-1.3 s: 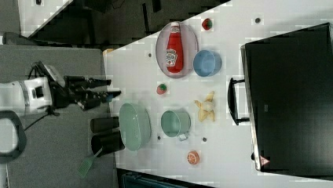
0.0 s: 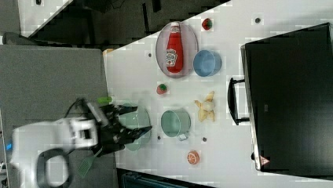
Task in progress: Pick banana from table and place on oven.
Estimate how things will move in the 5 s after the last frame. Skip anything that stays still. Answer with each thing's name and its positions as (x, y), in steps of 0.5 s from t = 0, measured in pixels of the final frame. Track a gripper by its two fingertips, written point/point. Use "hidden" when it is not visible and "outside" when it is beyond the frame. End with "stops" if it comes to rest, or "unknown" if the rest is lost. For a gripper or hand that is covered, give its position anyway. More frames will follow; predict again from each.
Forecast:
peeled toy banana: (206, 107) (206, 107) (206, 107) (206, 105) (205, 103) (196, 98) (169, 94) (138, 90) (157, 89) (227, 90) (264, 100)
black robot gripper: (137, 108)/(152, 127) (160, 106)/(174, 123) (183, 103)/(196, 119) (193, 104)/(203, 116) (199, 106)/(206, 112) (191, 103)/(198, 108) (164, 99)/(172, 106) (134, 96)/(144, 104) (151, 95)/(161, 104) (218, 97)/(227, 106) (250, 104)/(261, 113)

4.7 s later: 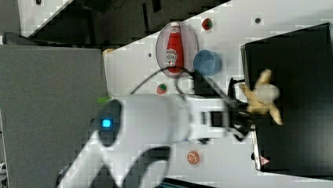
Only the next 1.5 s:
peeled toy banana: (262, 97) (266, 102) (270, 106) (272, 109)
black robot gripper: (254, 106)/(263, 115) (246, 103)/(259, 112) (238, 99)/(254, 110) (234, 98)/(252, 108)

